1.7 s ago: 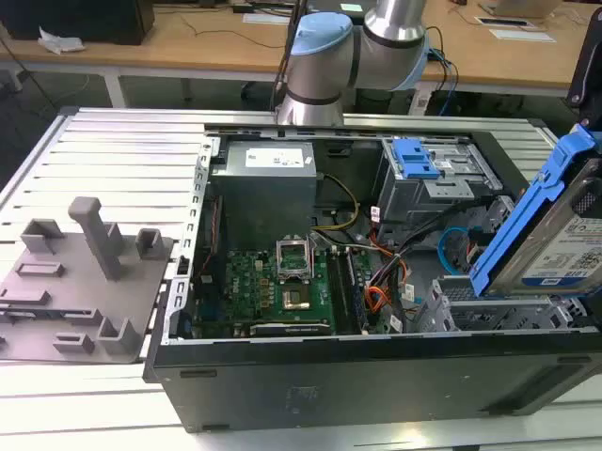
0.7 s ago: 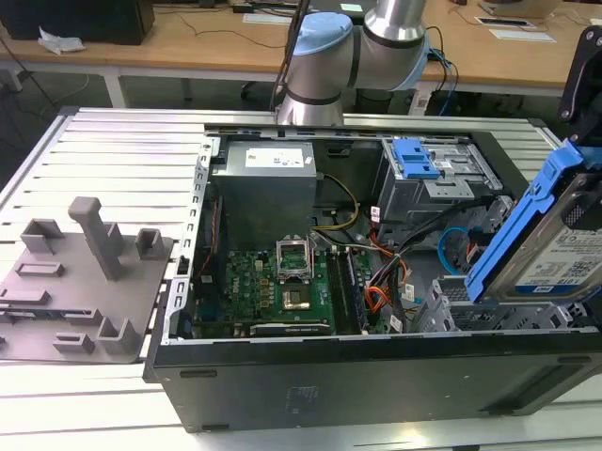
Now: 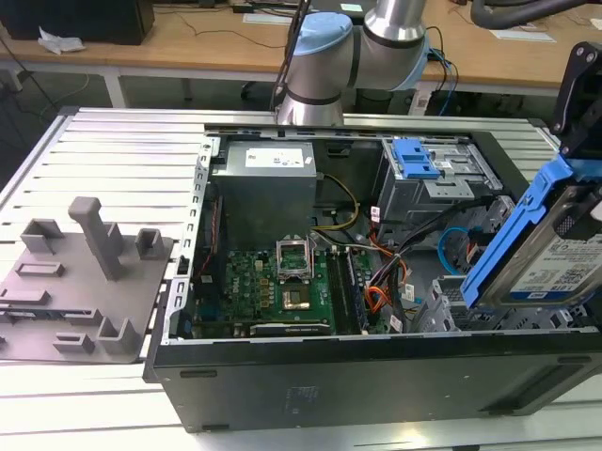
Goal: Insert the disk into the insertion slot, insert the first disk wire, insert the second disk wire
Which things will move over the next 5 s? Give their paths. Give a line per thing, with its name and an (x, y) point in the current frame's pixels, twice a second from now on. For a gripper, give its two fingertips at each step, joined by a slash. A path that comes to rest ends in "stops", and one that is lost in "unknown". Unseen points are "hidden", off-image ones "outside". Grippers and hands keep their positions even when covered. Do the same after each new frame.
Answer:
hard disk in blue caddy: (563, 241) (557, 240) (550, 238) (543, 234) (538, 234) (535, 236) (532, 241) (530, 244) (529, 246) (527, 248) (525, 251)
gripper: (548, 205)/(568, 232) (541, 211)/(559, 238) (534, 206)/(551, 232) (524, 203)/(539, 227) (519, 202)/(534, 226) (515, 207)/(529, 231) (509, 215)/(523, 239) (507, 218)/(521, 242) (505, 221)/(518, 245) (503, 224)/(516, 248) (500, 228)/(513, 252)

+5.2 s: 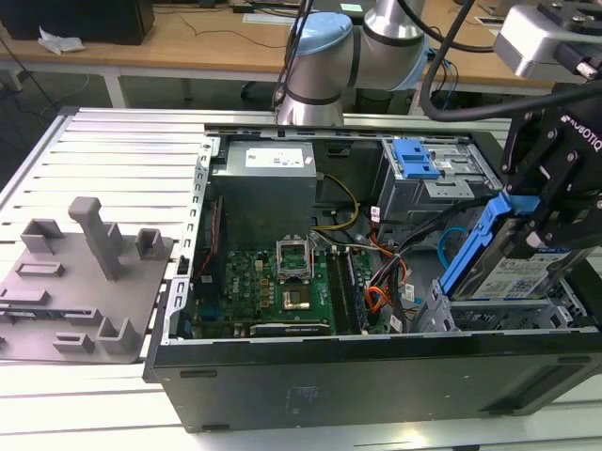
hard disk in blue caddy: (524, 253) (510, 269) (478, 308) stops
gripper: (499, 230)/(512, 254) (498, 231)/(511, 254) (497, 228)/(513, 258) (500, 235)/(508, 251) (504, 243)/(504, 243) (503, 244)/(503, 245) (497, 254)/(498, 254) (511, 261)/(511, 262) (512, 267)/(512, 267) stops

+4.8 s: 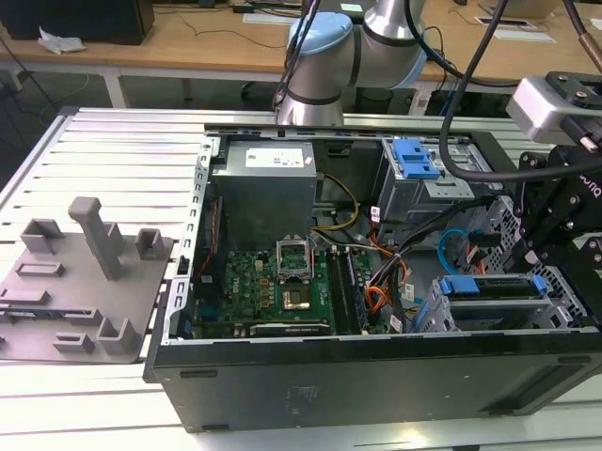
gripper: (512, 267)/(512, 268) (510, 265)/(513, 272) (509, 260)/(518, 277) (519, 252)/(529, 270) (520, 250)/(530, 268) (518, 242)/(527, 258) (518, 235)/(528, 251) (520, 230)/(529, 245) (520, 226)/(530, 241) (520, 218)/(528, 233) (518, 214)/(527, 229)

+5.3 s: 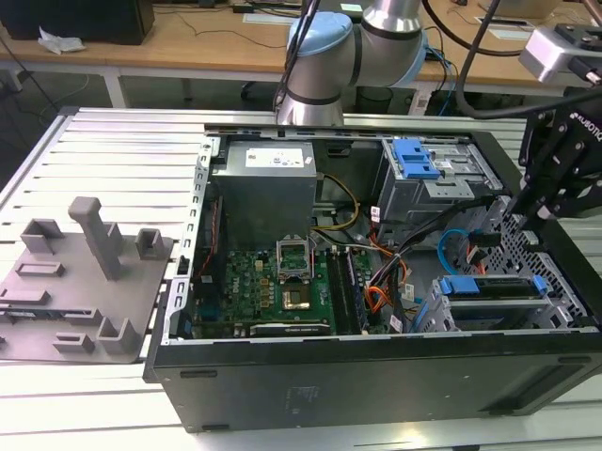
red-orange power cable with black connector: (480, 249) (480, 249) (480, 249) (479, 249) (479, 250) (481, 252) (484, 257) (488, 261) (491, 264) stops
gripper: (517, 214)/(526, 228) (506, 220)/(514, 234) (492, 230)/(500, 244) (486, 234)/(494, 248) (484, 234)/(491, 249) (487, 239)/(489, 244) (489, 240)/(491, 244) (499, 251)/(501, 255) (507, 267)/(510, 272) (510, 270)/(512, 275) (512, 271)/(515, 276)

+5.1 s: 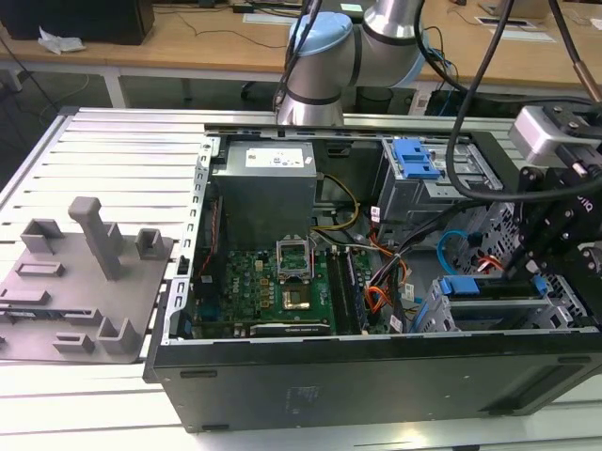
gripper: (512, 271)/(515, 277) (513, 275)/(516, 280) (515, 275)/(518, 281) (514, 275)/(518, 282) (523, 260)/(529, 271) (530, 258)/(530, 259) (508, 258)/(508, 259) (507, 258)/(508, 259) (507, 258)/(507, 259) (503, 250)/(511, 267) (499, 243)/(507, 259)

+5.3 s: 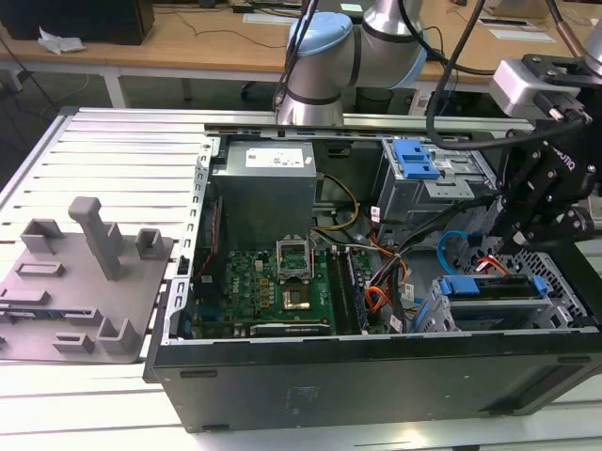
blue SATA data cable: (455, 247) (455, 247) (455, 247) (455, 247) (455, 247) (455, 247) (455, 246) (455, 246) (455, 246) (458, 254) (461, 260)
gripper: (494, 234)/(501, 249) (488, 223)/(495, 237) (487, 224)/(497, 238) (486, 224)/(497, 238) (486, 224)/(496, 239) (471, 229)/(482, 243) (465, 236)/(471, 244) (467, 238)/(470, 242) (468, 241)/(472, 246) (476, 257)/(479, 262) (478, 269)/(481, 274)

